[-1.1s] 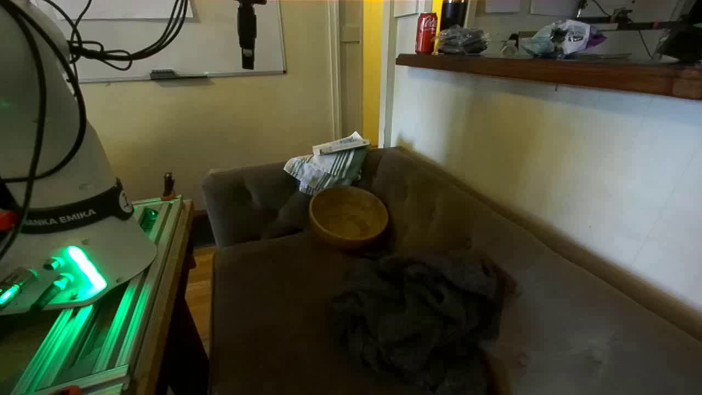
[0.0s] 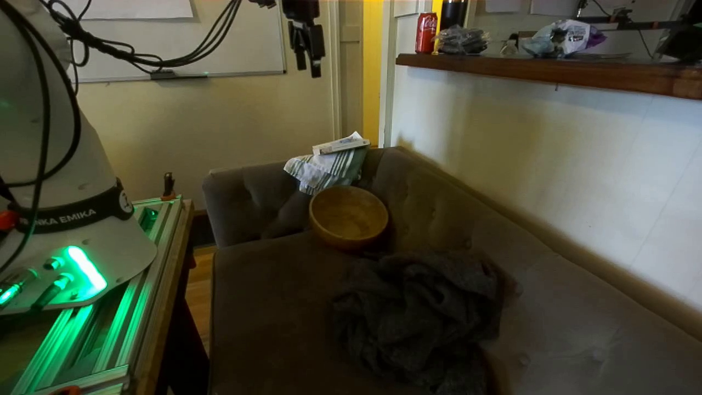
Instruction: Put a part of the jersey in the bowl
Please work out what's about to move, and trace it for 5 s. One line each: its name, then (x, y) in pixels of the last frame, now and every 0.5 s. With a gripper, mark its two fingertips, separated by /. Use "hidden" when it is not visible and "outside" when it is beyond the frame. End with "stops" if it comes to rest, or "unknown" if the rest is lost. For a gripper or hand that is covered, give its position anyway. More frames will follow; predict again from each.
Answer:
gripper: (318, 77)/(305, 70) (354, 108)/(335, 107) (362, 121)/(343, 116) (368, 136)/(359, 126) (383, 181)/(384, 166) (378, 220)/(391, 202) (377, 223)/(391, 206) (373, 242)/(390, 228) (378, 253)/(396, 240) (387, 264)/(405, 252) (394, 270)/(403, 265)

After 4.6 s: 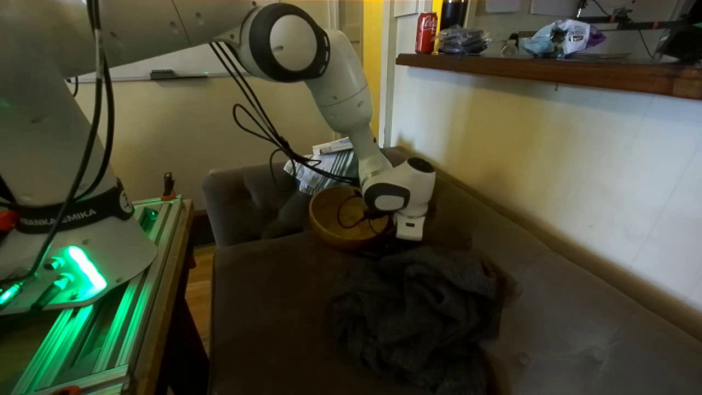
dark grey jersey: (418, 317) (418, 317) (418, 316) (418, 315) (417, 312) (413, 307) (407, 305) stops
gripper: (389, 266)/(406, 256) (395, 270)/(404, 266) (407, 266)/(413, 263) (412, 245)/(418, 240) (388, 212)/(393, 206) (358, 199)/(362, 192) (326, 195)/(329, 188) (332, 180)/(335, 174) (332, 183)/(335, 176) (351, 182)/(356, 176) (355, 204)/(360, 198)

